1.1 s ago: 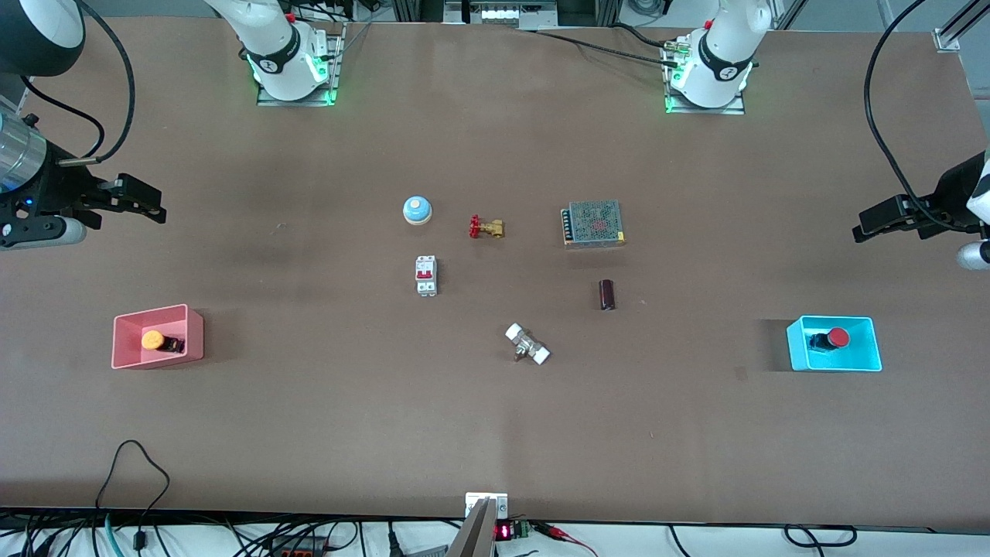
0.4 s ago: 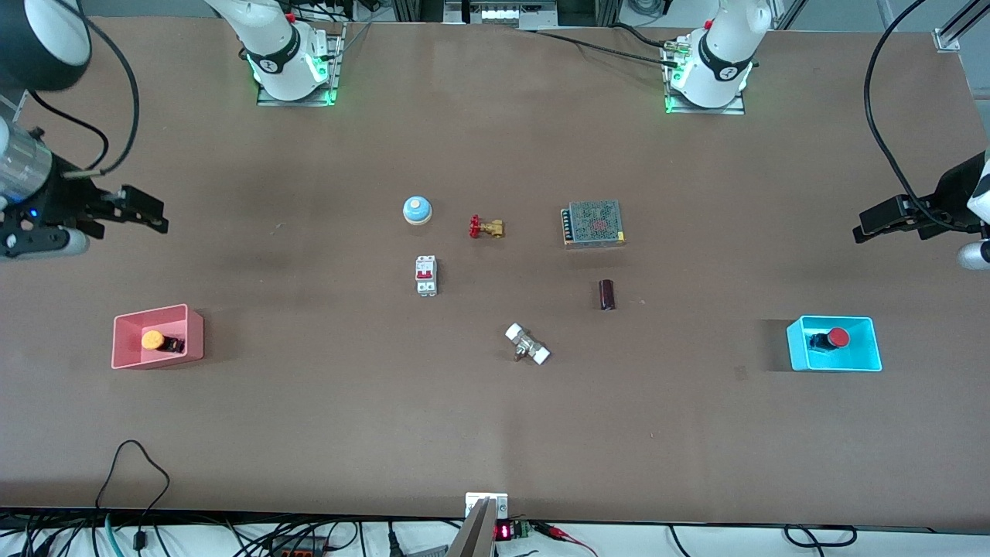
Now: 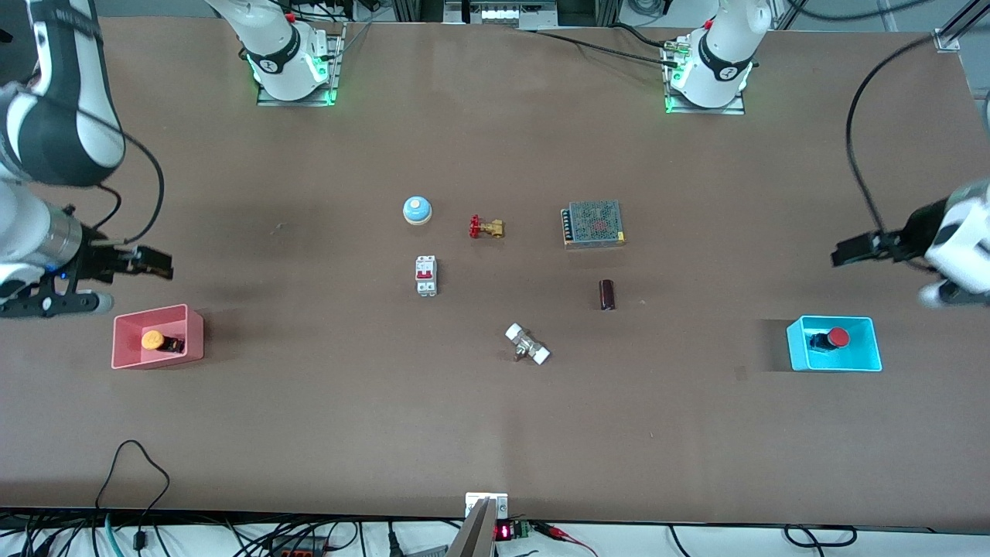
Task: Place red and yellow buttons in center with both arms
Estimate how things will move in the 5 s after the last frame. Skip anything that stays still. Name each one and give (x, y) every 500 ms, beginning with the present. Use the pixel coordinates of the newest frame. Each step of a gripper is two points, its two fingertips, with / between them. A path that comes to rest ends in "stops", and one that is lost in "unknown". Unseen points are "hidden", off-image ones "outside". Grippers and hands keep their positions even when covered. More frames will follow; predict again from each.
yellow push button: (161, 342) (161, 342) (161, 342) (161, 342) (161, 342) (161, 342) (161, 342) (151, 337) (181, 315) (267, 298) (353, 291)
red push button: (831, 339) (831, 339) (831, 339) (831, 339) (831, 339) (831, 339) (831, 339) (847, 327) (798, 292) (746, 277) (727, 282)
robot's left gripper: (835, 260)/(890, 257) (830, 326)/(877, 319) (840, 351)/(885, 348) (826, 347)/(868, 346) (811, 341)/(852, 342) (810, 339)/(845, 341) (816, 339)/(834, 340) (844, 342)/(864, 344) (788, 284)/(808, 287) (729, 273)/(747, 274) (714, 281)/(732, 282)
robot's right gripper: (113, 278)/(168, 274) (92, 333)/(145, 325) (107, 348)/(155, 338) (122, 351)/(168, 342) (132, 352)/(177, 342) (138, 352)/(178, 342) (149, 351)/(172, 344) (149, 351)/(166, 346) (140, 316)/(158, 312) (280, 301)/(299, 299) (347, 300)/(363, 299)

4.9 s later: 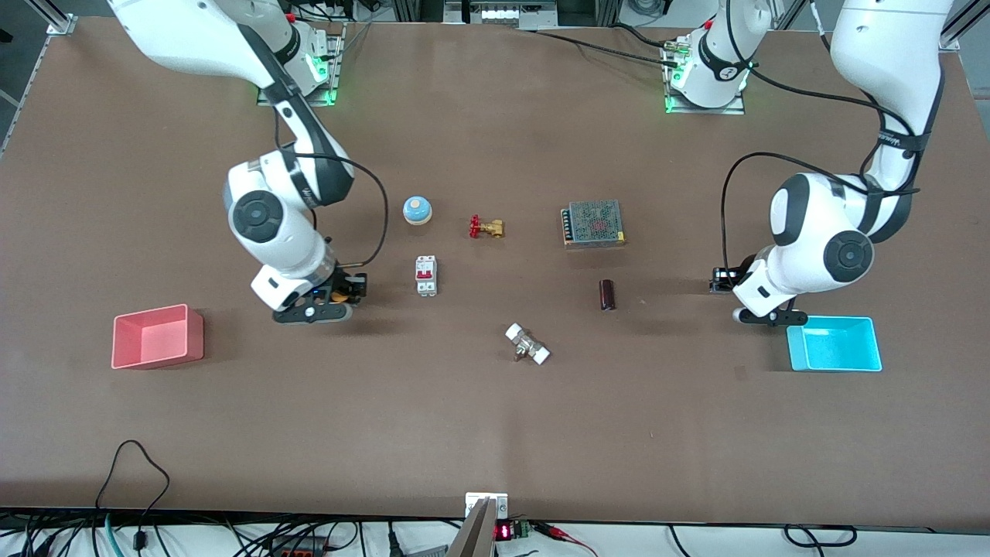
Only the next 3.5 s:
yellow push button: (345, 292) (375, 288) stops
robot's left gripper: (717, 281)/(735, 281) (710, 281)/(728, 282) (722, 301)/(762, 303) (815, 314)/(867, 310) (855, 294)/(911, 290) (854, 263)/(912, 258) (854, 259)/(911, 255) (856, 250)/(914, 247)
robot's right gripper: (336, 301)/(352, 299) (365, 298)/(382, 297) (370, 299)/(389, 298) (359, 300)/(396, 298) (277, 318)/(324, 317) (90, 253)/(146, 255) (67, 231)/(124, 235) (77, 206)/(135, 208)

